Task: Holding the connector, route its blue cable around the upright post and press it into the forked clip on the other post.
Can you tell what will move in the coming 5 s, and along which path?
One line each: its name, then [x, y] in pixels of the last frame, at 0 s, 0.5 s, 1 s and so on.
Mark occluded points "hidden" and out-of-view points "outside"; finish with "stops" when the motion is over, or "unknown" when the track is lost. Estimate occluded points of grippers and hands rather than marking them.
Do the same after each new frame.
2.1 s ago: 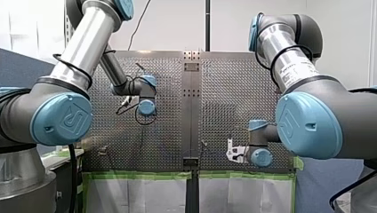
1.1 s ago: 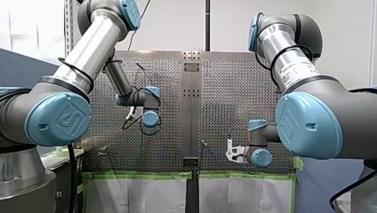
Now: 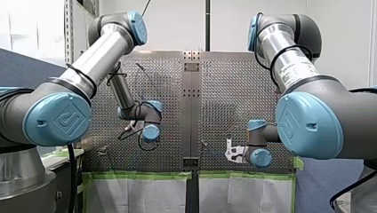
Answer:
robot's left gripper: [150, 138] [154, 144] [158, 154] [163, 155] [173, 162] [184, 155] [187, 152] [191, 152] [192, 151] [195, 153] [191, 150]
robot's right gripper: [241, 151] [241, 151] [241, 151] [241, 151] [241, 151] [241, 151] [237, 150] [234, 150] stops

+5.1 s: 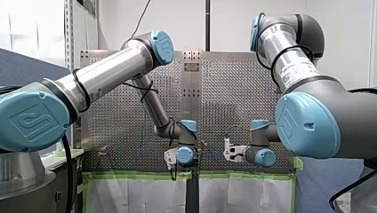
robot's left gripper: [191, 150] [188, 150] [193, 149] [197, 147] [197, 145] [200, 150] [198, 147] stops
robot's right gripper: [233, 149] [233, 150] [237, 150] [242, 149] [242, 147] [242, 146] [244, 144] stops

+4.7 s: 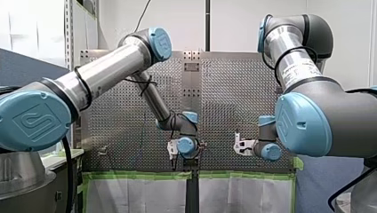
robot's left gripper: [195, 144] [199, 149] [204, 150] [206, 149] [206, 149] [206, 149] [204, 147] [206, 137] [200, 136] [194, 131] [186, 126]

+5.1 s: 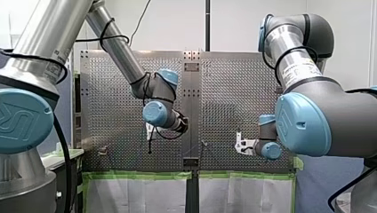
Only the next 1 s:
robot's left gripper: [185, 126] [179, 119] [178, 100]

